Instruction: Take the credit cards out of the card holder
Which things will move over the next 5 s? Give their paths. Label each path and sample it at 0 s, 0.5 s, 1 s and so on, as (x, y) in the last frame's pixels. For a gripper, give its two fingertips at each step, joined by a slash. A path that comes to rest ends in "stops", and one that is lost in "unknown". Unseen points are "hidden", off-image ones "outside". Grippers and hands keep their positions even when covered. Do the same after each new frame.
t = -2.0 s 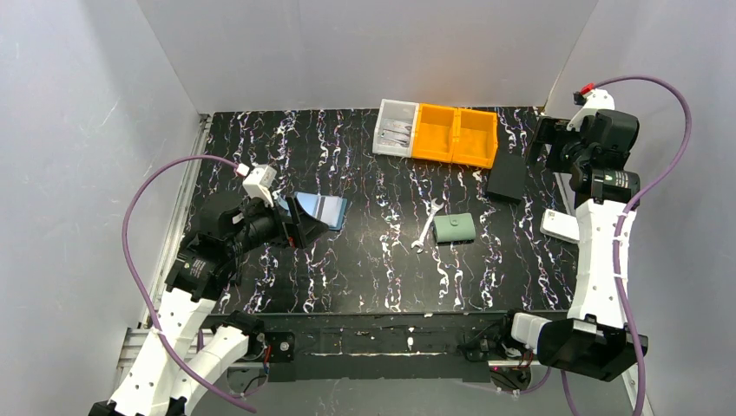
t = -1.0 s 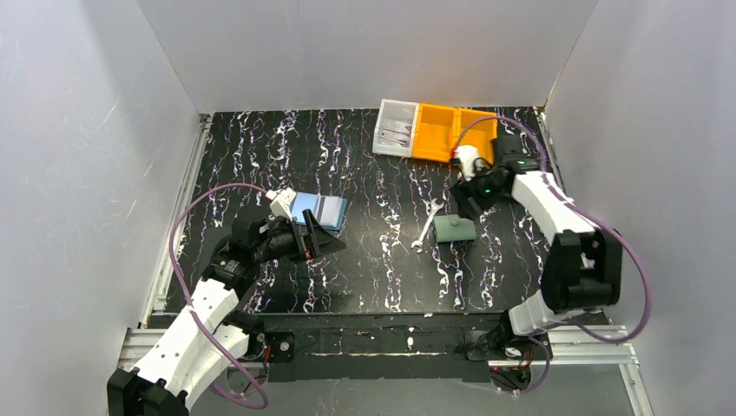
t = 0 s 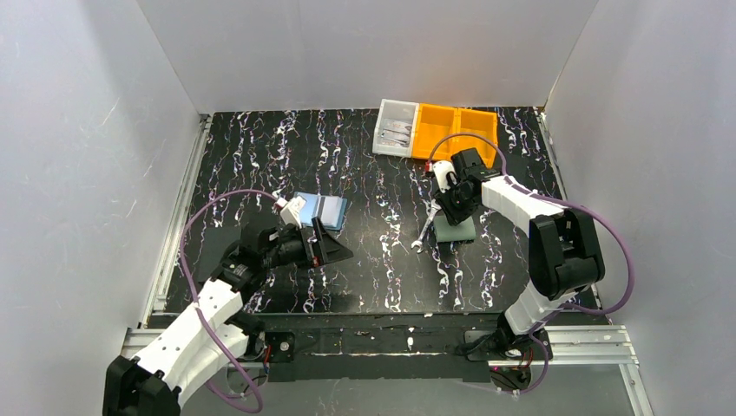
green card holder: (454, 228) (452, 230) (438, 247) (414, 270) (400, 283) (401, 283) (401, 283) (401, 283) (400, 279) (399, 271) (388, 274)
robot's left gripper: (334, 259)/(353, 253) (352, 268)/(375, 267) (366, 261)/(388, 263) (345, 280)/(365, 278) (347, 285)/(368, 281) (374, 279)/(397, 278) (368, 281)/(386, 281) (370, 284)/(372, 284) (374, 279)/(376, 279) (392, 260)/(393, 261) (351, 282)/(353, 282)
robot's right gripper: (450, 223)/(456, 219) (452, 220)/(452, 220) (439, 229)/(439, 229) (403, 272)/(400, 261) (403, 287)/(402, 264) (412, 262)/(419, 242) (412, 263)/(420, 243) (411, 265)/(418, 245) (406, 270)/(415, 250) (402, 251)/(420, 239) (409, 264)/(421, 249)

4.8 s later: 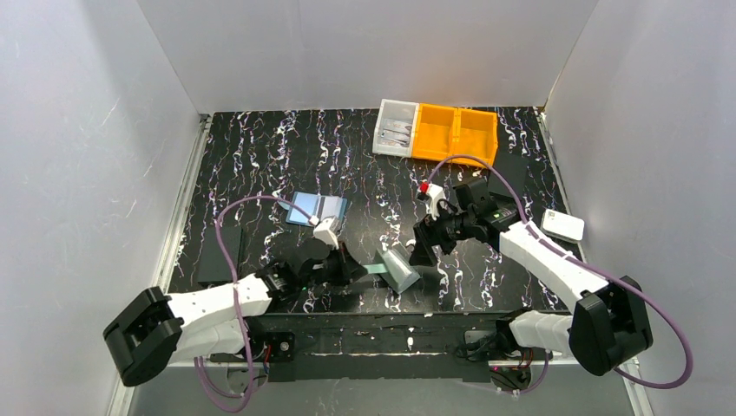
green card holder: (397, 269) (374, 282) (368, 283) (374, 285) (366, 284) stops
robot's left gripper: (365, 270)/(366, 270) (326, 291)/(328, 290) (312, 283)/(327, 279) (330, 273)/(344, 274) (327, 281)/(337, 284) (350, 291)/(358, 292) (351, 284)/(357, 285) (345, 289)/(350, 289) stops
robot's right gripper: (410, 261)/(423, 245) (408, 267)/(418, 255) (404, 267)/(407, 262) (377, 279)/(377, 279) (335, 296)/(335, 296) (353, 273)/(353, 265) (379, 277)/(381, 270) (375, 278)/(380, 271) (377, 277)/(383, 270) (376, 277)/(381, 271) (379, 272)/(386, 266)

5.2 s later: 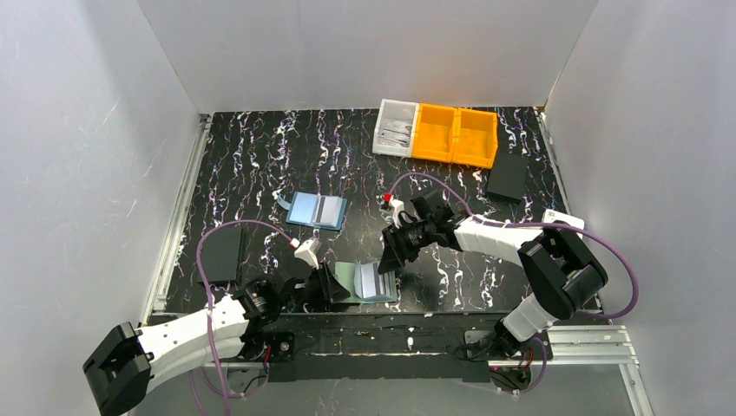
robot's left gripper: (344, 294)/(349, 293) (344, 295)/(349, 294) (344, 294)/(349, 293) (347, 293)/(351, 292) (348, 290)/(353, 289) (335, 273)/(347, 272) (382, 266)/(390, 266) (357, 290)/(363, 289) (361, 280)/(369, 278) (361, 275)/(368, 273) (369, 274)/(374, 272)

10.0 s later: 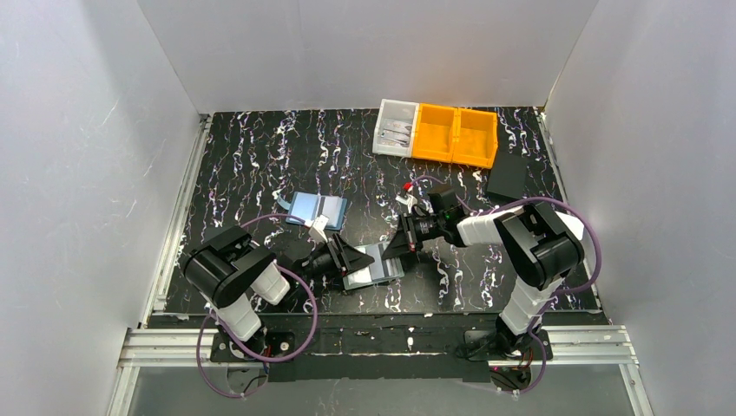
silver credit card: (369, 263) (370, 260) (369, 262) (367, 263) (365, 262) (362, 261) (364, 250) (372, 243) (390, 225) (424, 222) (429, 218)
robot's left gripper: (367, 263)/(374, 259) (372, 261)/(377, 257) (373, 264)/(374, 263) (369, 266)/(370, 265) (359, 270)/(360, 270) (357, 263)/(357, 263) (357, 256)/(357, 256) (362, 252)/(362, 252) (353, 246)/(358, 236) (390, 235)/(390, 210) (406, 241)/(410, 217)
robot's right gripper: (382, 256)/(382, 256) (382, 253)/(382, 253) (384, 256)/(384, 256) (381, 257)/(388, 255) (381, 253)/(389, 251) (389, 251)/(399, 238) (381, 257)/(385, 246) (374, 248)/(374, 248) (398, 217)/(398, 217) (436, 224)/(436, 224) (432, 221)/(432, 221)

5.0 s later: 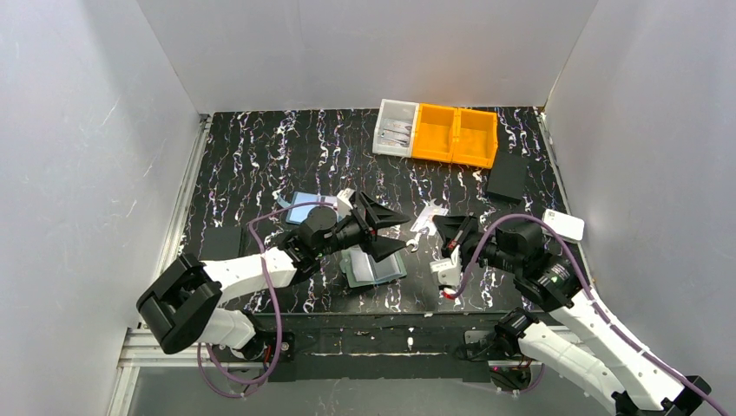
silver credit card: (429, 218) (424, 231) (422, 236) (404, 239) (386, 240) (383, 224) (385, 223) (388, 217) (405, 190) (432, 148) hidden
robot's left gripper: (405, 242)/(409, 217) (415, 241)/(418, 226) (424, 232)/(424, 231) (404, 239)/(404, 239) (386, 239)/(386, 240) (382, 222)/(382, 223) (385, 219)/(386, 220) (383, 218)/(385, 221) (339, 227)/(353, 230) (328, 254)/(351, 258) (320, 256)/(344, 261)
robot's right gripper: (432, 220)/(432, 220) (427, 230)/(427, 230) (429, 243)/(424, 230) (429, 262)/(432, 224) (402, 249)/(413, 234) (392, 230)/(397, 222) (391, 223)/(392, 221) (391, 222)/(391, 222) (410, 190)/(410, 190) (434, 148)/(434, 148) (445, 127)/(445, 127)

